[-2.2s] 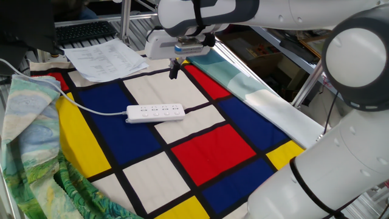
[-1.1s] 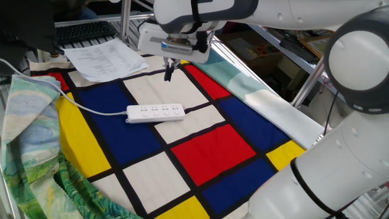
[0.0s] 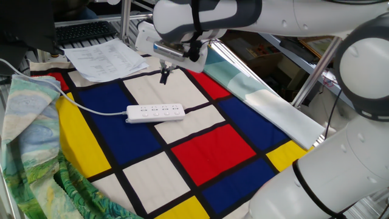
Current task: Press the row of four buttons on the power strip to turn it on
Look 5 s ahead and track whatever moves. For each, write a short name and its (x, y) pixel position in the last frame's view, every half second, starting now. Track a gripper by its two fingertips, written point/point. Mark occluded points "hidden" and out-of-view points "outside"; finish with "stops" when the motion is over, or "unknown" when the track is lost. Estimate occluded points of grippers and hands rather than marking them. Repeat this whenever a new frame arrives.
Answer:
robot gripper: (162, 83)/(164, 84) (161, 85)/(163, 86) (160, 86)/(163, 87) (161, 88)/(163, 89) (161, 89)/(163, 90) (160, 89)/(162, 91) (160, 89)/(162, 91) (159, 89)/(161, 91) (158, 89)/(160, 91) (154, 92)/(156, 94) (150, 95)/(151, 97)

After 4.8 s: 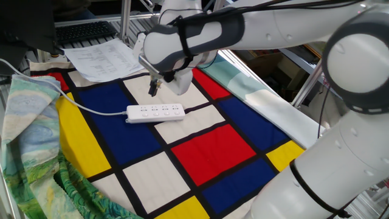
robot gripper: (151, 94)/(153, 96) (148, 96)/(150, 98) (147, 98)/(149, 101) (147, 100)/(149, 102) (146, 102)/(148, 104) (146, 104)/(148, 107) (146, 106)/(148, 109) (146, 108)/(147, 110) (145, 106)/(148, 113) (143, 102)/(150, 118) (143, 102)/(150, 119)

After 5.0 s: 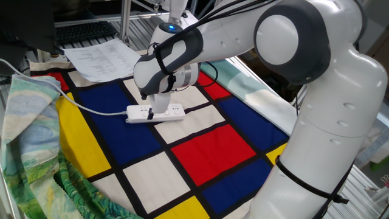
robot gripper: (143, 102)/(150, 119) (146, 106)/(153, 123) (146, 108)/(153, 125) (145, 109)/(152, 127) (145, 111)/(152, 128) (145, 114)/(153, 131) stops

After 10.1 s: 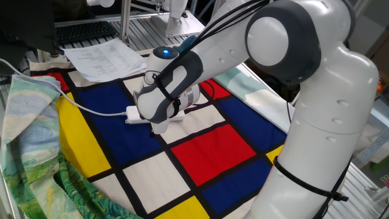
robot gripper: (145, 120)/(152, 137) (145, 119)/(152, 136) (148, 117)/(155, 134) (150, 117)/(158, 134) (154, 116)/(161, 133) stops

